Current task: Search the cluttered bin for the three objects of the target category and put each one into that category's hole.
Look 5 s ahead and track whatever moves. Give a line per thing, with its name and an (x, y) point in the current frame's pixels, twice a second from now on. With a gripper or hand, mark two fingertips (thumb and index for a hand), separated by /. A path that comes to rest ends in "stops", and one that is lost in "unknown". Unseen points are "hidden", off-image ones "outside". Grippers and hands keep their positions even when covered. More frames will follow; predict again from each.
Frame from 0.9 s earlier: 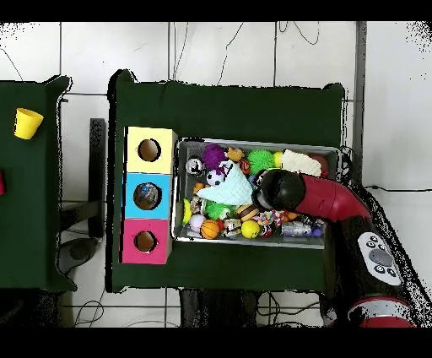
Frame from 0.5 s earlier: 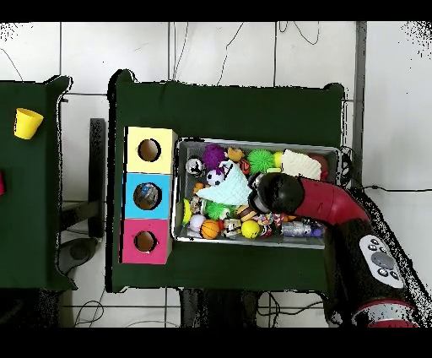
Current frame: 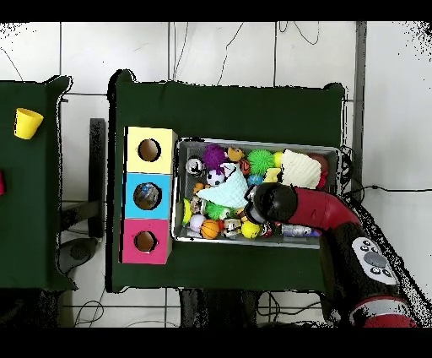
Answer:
stack of colored bowls: hidden hidden hidden hidden hidden (26, 30) (33, 62) (9, 110) (0, 140) (3, 168) (14, 200)
cream cloth: (301, 170) (300, 172) (300, 172) (301, 171) (305, 169) (308, 169) (311, 170) (309, 173) stops
multicolored dotted cloth: (271, 223) (270, 224) (270, 224) (270, 223) (271, 222) (271, 222) (271, 222) (275, 230) stops
blue ball: (255, 180) (255, 180) (257, 180) (258, 179) (259, 178) (260, 178) (260, 181) (260, 186) stops
human hand: outside outside outside outside outside outside (57, 66)/(65, 68) (23, 108)/(31, 113) (3, 140)/(6, 148) (16, 169)/(24, 171) (28, 187)/(35, 194)
gripper: (254, 197)/(264, 204) (251, 203)/(261, 209) (252, 200)/(263, 205) (258, 197)/(269, 202) (270, 192)/(282, 195) (273, 189)/(285, 192) (284, 178)/(297, 183) (297, 167)/(310, 173) (296, 166)/(308, 173) (290, 169)/(302, 175) (285, 161)/(296, 168)

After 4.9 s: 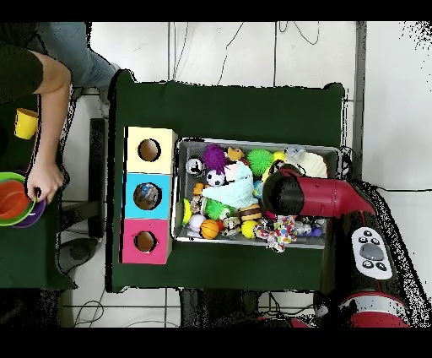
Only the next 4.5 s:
yellow cup: (28, 124) (28, 124) (18, 131) (7, 145) (7, 151) stops
human hand: (32, 197)/(39, 201) (11, 145)/(21, 165) (4, 128)/(12, 152) (4, 144)/(8, 160) outside outside outside outside (0, 150)/(2, 161) outside
gripper: (286, 163)/(297, 169) (281, 158)/(293, 164) (278, 153)/(289, 159) (280, 153)/(290, 160) (281, 153)/(291, 160) (281, 152)/(291, 159) (285, 150)/(295, 159) (291, 149)/(301, 158) (322, 159)/(331, 169) (350, 168)/(357, 178)

